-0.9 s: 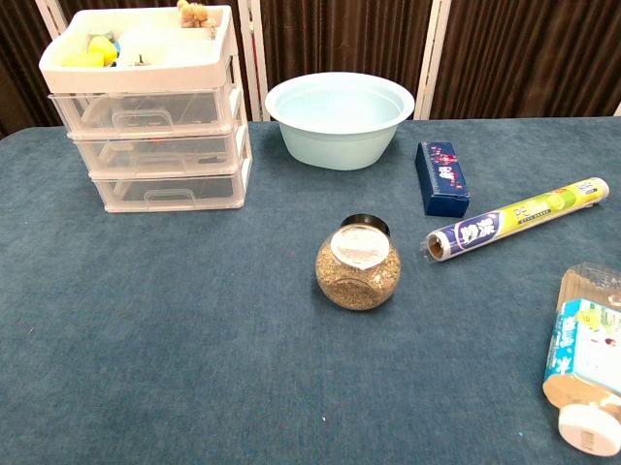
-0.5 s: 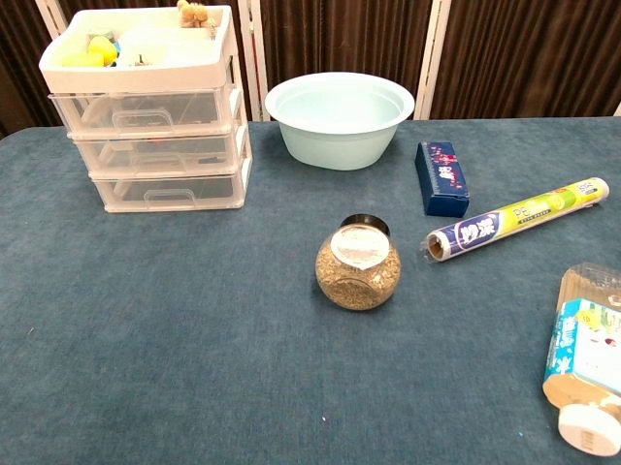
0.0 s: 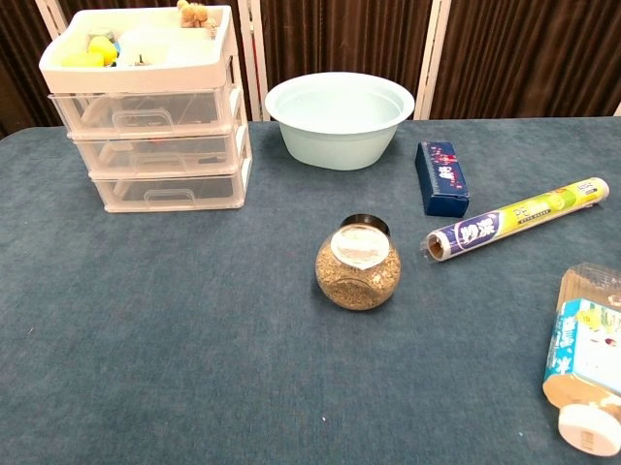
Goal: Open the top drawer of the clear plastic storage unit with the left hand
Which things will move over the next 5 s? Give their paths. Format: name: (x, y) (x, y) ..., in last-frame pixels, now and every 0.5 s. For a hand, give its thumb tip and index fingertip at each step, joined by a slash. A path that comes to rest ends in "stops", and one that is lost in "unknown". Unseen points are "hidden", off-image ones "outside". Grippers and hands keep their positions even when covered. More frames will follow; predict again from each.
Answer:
left robot hand: outside outside (89, 147)/(107, 128) (107, 144)/(117, 126) (128, 138)/(136, 124) (145, 140)/(155, 130) (155, 136)/(165, 126) (158, 138)/(174, 130) (138, 151)/(160, 144) (105, 148)/(134, 132) (94, 119)/(127, 93)

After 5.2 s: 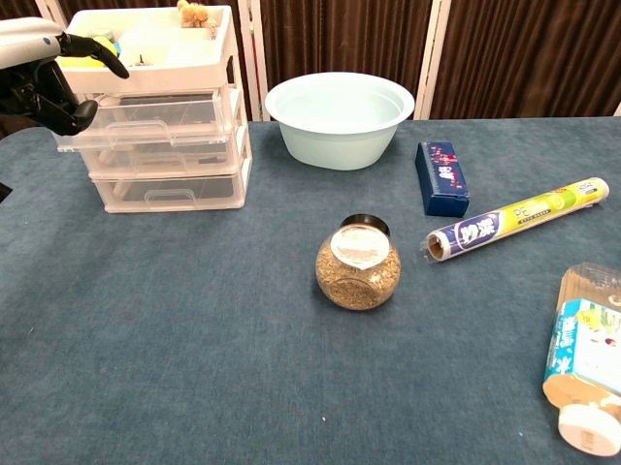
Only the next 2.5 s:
clear plastic drawer: (141, 114) (141, 114) (137, 127) (133, 137) (130, 141) (130, 142)
left robot hand: (92, 105)/(126, 76) (88, 122)/(115, 104) (92, 132)/(118, 135) (85, 145)/(110, 114) (72, 163)/(98, 63) outside

